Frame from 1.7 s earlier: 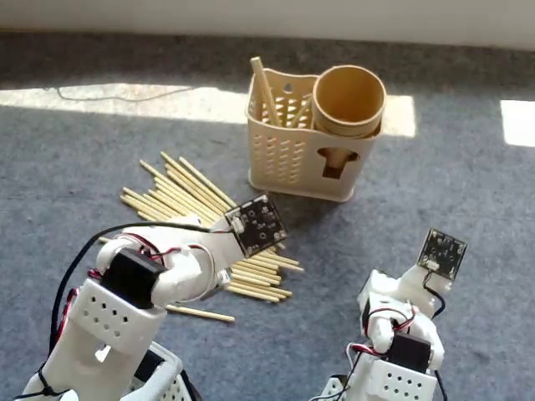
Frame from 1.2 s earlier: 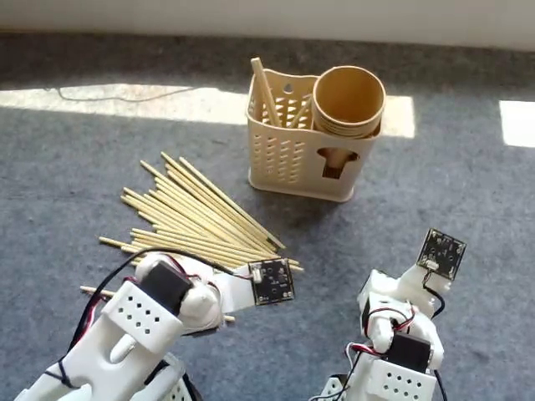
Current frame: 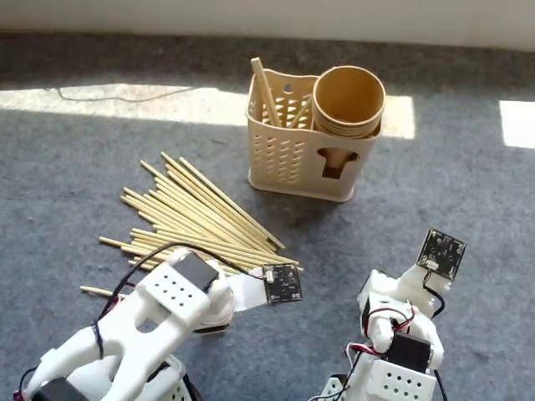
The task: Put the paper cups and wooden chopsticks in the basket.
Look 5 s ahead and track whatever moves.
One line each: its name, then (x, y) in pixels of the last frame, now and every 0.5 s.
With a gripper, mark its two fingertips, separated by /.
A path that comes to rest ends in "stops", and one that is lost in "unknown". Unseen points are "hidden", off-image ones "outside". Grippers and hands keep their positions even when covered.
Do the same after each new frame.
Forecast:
wooden chopstick: (157, 303) hidden (146, 297) hidden hidden hidden hidden (211, 23) (233, 35) (261, 86) (273, 113)
wooden chopstick: (273, 116) (273, 116) (273, 116) (273, 116) (273, 116) (273, 116) (273, 116) (273, 116) (273, 116) (285, 121) (296, 122)
left gripper: (194, 296)/(196, 314) (203, 304)/(204, 314) (204, 294)/(205, 299) (217, 254)/(219, 259) (241, 200)/(243, 206) (280, 133)/(284, 138) (251, 72)/(256, 75) (205, 13)/(212, 14) (210, 0)/(217, 0) (238, 0)/(254, 1) (247, 7)/(267, 8)

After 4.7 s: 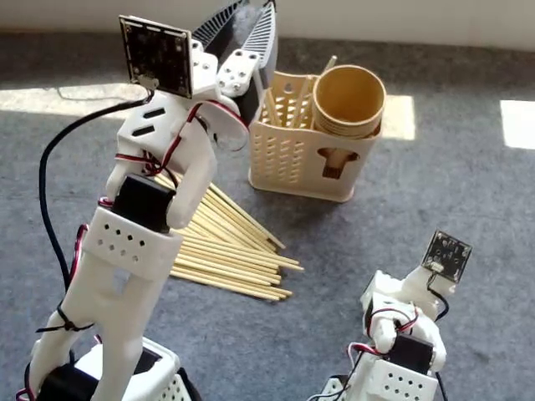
left gripper: (250, 0)/(272, 2) (246, 11)/(265, 13) (215, 70)/(233, 72) (171, 133)/(187, 135) (132, 182)/(147, 181) (104, 224)/(121, 222) (91, 247)/(108, 242) (80, 252)/(97, 246) (87, 254)/(104, 250) stops
right gripper: (391, 285)/(400, 288) (391, 285)/(400, 288) (391, 285)/(400, 288) (391, 285)/(400, 288) (391, 281)/(400, 286) (381, 263)/(396, 270) (339, 244)/(354, 245) (267, 246)/(283, 234) (224, 249)/(237, 234) (216, 252)/(227, 237) (216, 254)/(225, 241)

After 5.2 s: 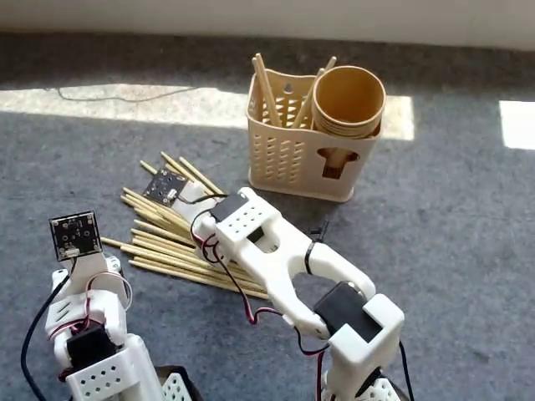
wooden chopstick: (216, 251) (219, 244) (221, 234) (222, 221) (211, 180) (210, 147) (248, 54) (289, 25) (284, 54) (280, 82) (275, 111)
wooden chopstick: (224, 248) (226, 245) (228, 237) (230, 226) (222, 194) (220, 166) (252, 74) (290, 43) (281, 69) (272, 94) (263, 119)
right gripper: (216, 255)/(224, 242) (223, 251)/(229, 242) (228, 244)/(234, 238) (233, 236)/(238, 230) (228, 208)/(235, 203) (223, 181)/(235, 176) (247, 90)/(260, 88) (282, 42)/(295, 41) (275, 56)/(290, 53) (269, 70)/(286, 64) (262, 84)/(281, 76)

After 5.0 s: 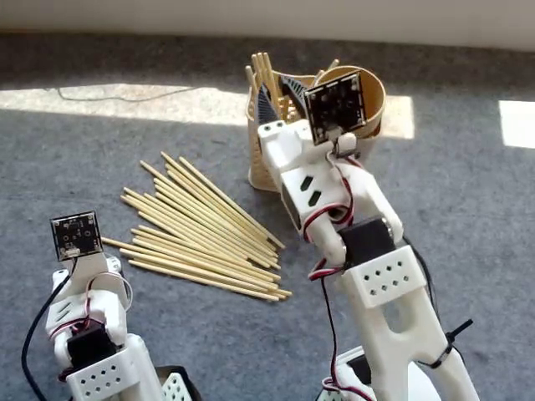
wooden chopstick: (205, 263) (205, 263) (205, 263) (205, 263) (206, 263) (207, 263) (207, 262) (208, 263) (209, 263) (210, 262) (211, 252)
wooden chopstick: (204, 281) (204, 281) (204, 281) (204, 281) (204, 282) (204, 283) (204, 283) (204, 283) (204, 284) (201, 289) (201, 292)
right gripper: (262, 84)/(281, 76) (246, 144)/(261, 134) (229, 205)/(242, 192) (212, 266)/(222, 251) (215, 268)/(224, 253) (217, 270)/(227, 256) (219, 272)/(228, 258) (221, 273)/(229, 260) (223, 273)/(230, 262) (224, 272)/(228, 265) (227, 265)/(231, 259)

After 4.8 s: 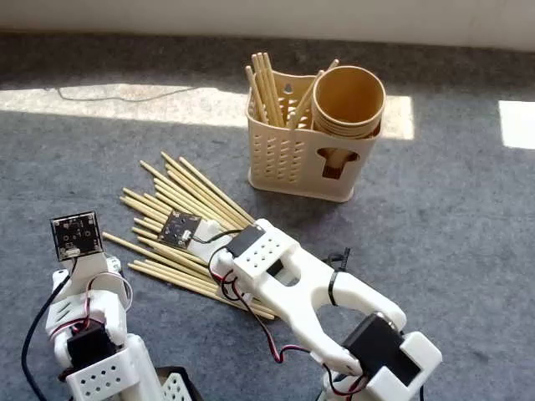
wooden chopstick: (211, 261) (211, 239) (217, 150) (252, 60) (281, 25) (281, 55) (274, 89) (268, 104) stops
left gripper: (87, 254)/(104, 250) (87, 254)/(104, 250) (87, 254)/(104, 250) (87, 254)/(104, 250) (87, 254)/(104, 250) (87, 254)/(104, 250) (87, 254)/(104, 250) (87, 254)/(104, 250) (79, 255)/(96, 250) (74, 256)/(90, 251) (74, 256)/(90, 251)
right gripper: (224, 271)/(227, 265) (232, 256)/(236, 251) (228, 186)/(237, 183) (248, 96)/(258, 95) (273, 49)/(283, 47) (276, 63)/(292, 59) (281, 78)/(299, 72) (256, 137)/(275, 129) (215, 233)/(230, 221) (201, 287)/(212, 272) (201, 299)/(210, 283)

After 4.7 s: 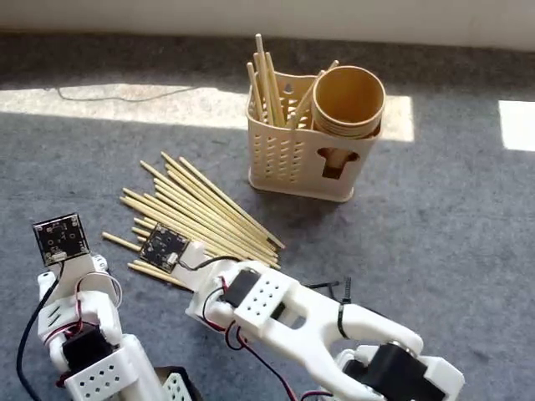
wooden chopstick: (201, 292) (199, 294) (199, 294) (199, 294) (205, 291) (215, 259) (236, 185) (274, 83) (290, 46) (292, 45) (299, 38)
right gripper: (202, 297)/(212, 282) (200, 300)/(209, 284) (204, 298)/(212, 283) (206, 300)/(212, 289) (210, 297)/(213, 291) (225, 270)/(229, 264) (235, 200)/(243, 196) (267, 105)/(277, 104) (280, 57)/(292, 56) (283, 55)/(294, 55) (291, 47)/(302, 47)

